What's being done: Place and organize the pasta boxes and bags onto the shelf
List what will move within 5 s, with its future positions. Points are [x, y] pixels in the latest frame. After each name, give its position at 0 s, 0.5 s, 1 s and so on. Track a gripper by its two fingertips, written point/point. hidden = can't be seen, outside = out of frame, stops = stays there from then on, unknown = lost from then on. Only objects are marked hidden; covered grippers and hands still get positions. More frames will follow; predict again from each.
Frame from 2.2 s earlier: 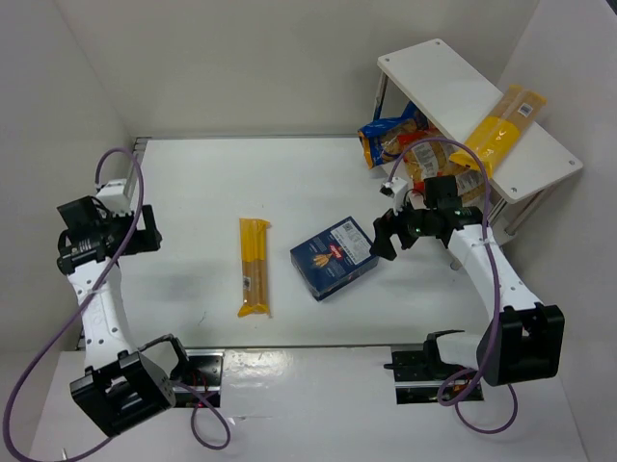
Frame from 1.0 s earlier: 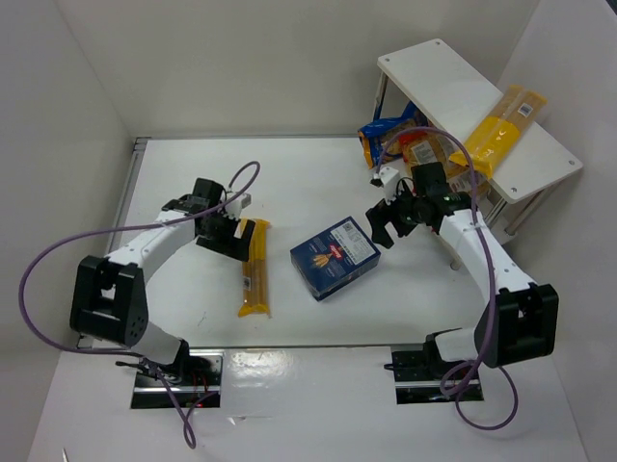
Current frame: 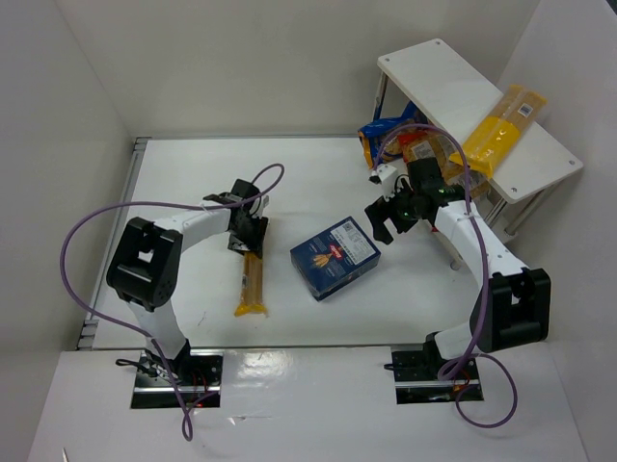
yellow spaghetti bag: [254, 267] [254, 246] [257, 198] [240, 185] [264, 168] [318, 149] [342, 148] [335, 160] [316, 177] [310, 173] [310, 178]
robot's left gripper: [246, 254]/[260, 256] [257, 236]/[264, 237] [259, 185]/[266, 189] [237, 176]/[245, 181] [265, 113]/[274, 120] [321, 138]/[328, 146] [346, 141]/[351, 150] [335, 156]/[341, 164] [318, 166]/[324, 174] stops
robot's right gripper: [374, 236]/[396, 217] [374, 235]/[396, 215] [384, 232]/[408, 212] [391, 234]/[417, 214] [394, 232]/[421, 211] [399, 232]/[427, 212] [390, 207]/[417, 185] [349, 201]/[362, 178] [353, 175]/[360, 148] [350, 174]/[353, 147] [335, 175]/[330, 150]

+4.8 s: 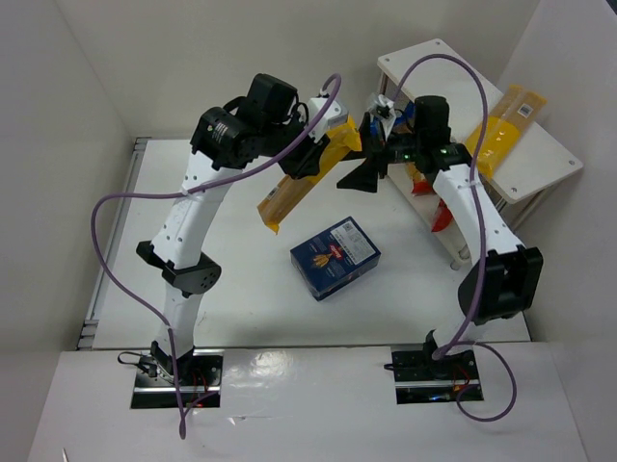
yellow spaghetti bag: [309, 173] [310, 184] [311, 185] [312, 182] [310, 181] [315, 180] [315, 176] [325, 158] [367, 124] [411, 91] [462, 67]
robot's left gripper: [313, 162]/[319, 171] [313, 171]/[319, 179] [314, 172]/[319, 180] [315, 170]/[321, 179] [310, 168]/[316, 177] [298, 148]/[321, 178] [273, 137]/[301, 167] [261, 140]/[290, 171] [251, 143]/[280, 175] [249, 153]/[277, 185] [239, 162]/[266, 195]
robot's right gripper: [337, 183]/[335, 157] [339, 165]/[333, 137] [335, 169]/[328, 142] [331, 163]/[323, 136] [322, 158]/[319, 149] [325, 154]/[323, 146] [326, 153]/[324, 146] [326, 137]/[324, 128] [381, 100]/[383, 93] [407, 77]/[411, 73] [481, 41]/[489, 39]

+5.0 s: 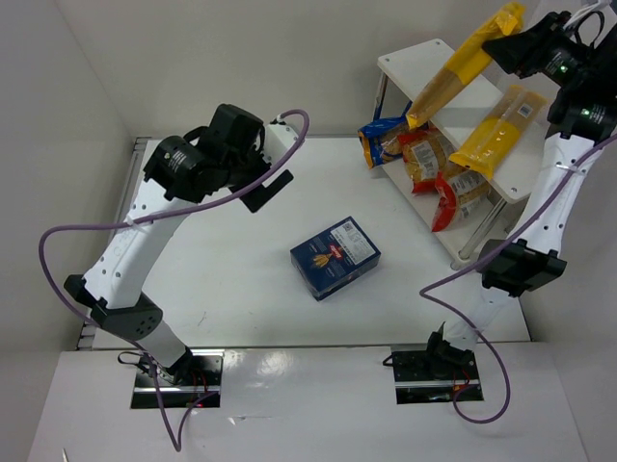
yellow spaghetti bag: [465, 66] [463, 75] [454, 74] [449, 82] [442, 91] [413, 101] [406, 113] [399, 125] [386, 109] [373, 96] [378, 102]
robot's left gripper: [239, 163]/[266, 195] [236, 167]/[262, 199] [235, 169]/[261, 201] [233, 168]/[259, 201] [227, 173]/[253, 207] [218, 179]/[244, 212] [205, 191]/[231, 224] [184, 200]/[212, 232] [166, 207]/[197, 235] [149, 212]/[184, 239] [143, 217]/[179, 242]
robot's right gripper: [485, 40]/[493, 39] [490, 49]/[496, 51] [483, 47]/[493, 49] [482, 54]/[495, 56] [462, 49]/[469, 48] [417, 64]/[421, 60] [407, 97]/[409, 86] [408, 92]/[409, 82] [382, 75]/[390, 65] [358, 75]/[368, 63] [363, 84]/[373, 71]

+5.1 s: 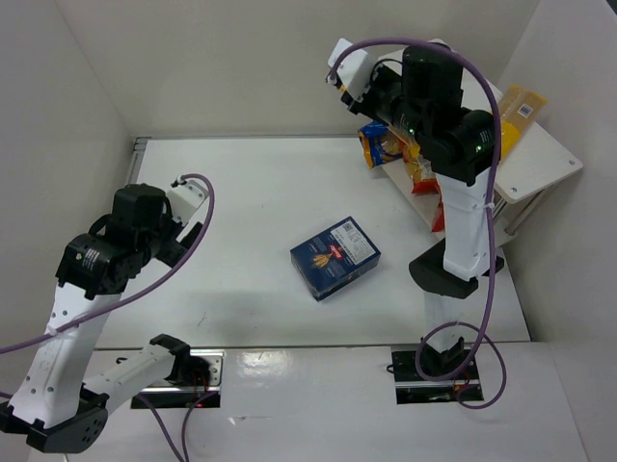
yellow spaghetti bag: [379, 104] [387, 97] [393, 89] [418, 83] [454, 87] [452, 84] [455, 83] [457, 82] [453, 80] stops
robot's left gripper: [142, 218]/[179, 242] [143, 219]/[179, 244] [138, 225]/[175, 249] [136, 226]/[174, 250] [134, 227]/[172, 251] [131, 232]/[170, 255] [130, 235]/[169, 258] [127, 237]/[167, 259] [127, 237]/[166, 259] [129, 237]/[168, 259] [139, 232]/[175, 255]
robot's right gripper: [361, 89]/[369, 76] [367, 97]/[371, 82] [374, 92]/[375, 77] [393, 85]/[392, 70] [437, 76]/[437, 62] [430, 77]/[429, 67] [434, 77]/[433, 71] [432, 81]/[431, 78] [434, 87]/[432, 76] [429, 97]/[428, 55] [340, 139]/[347, 89]

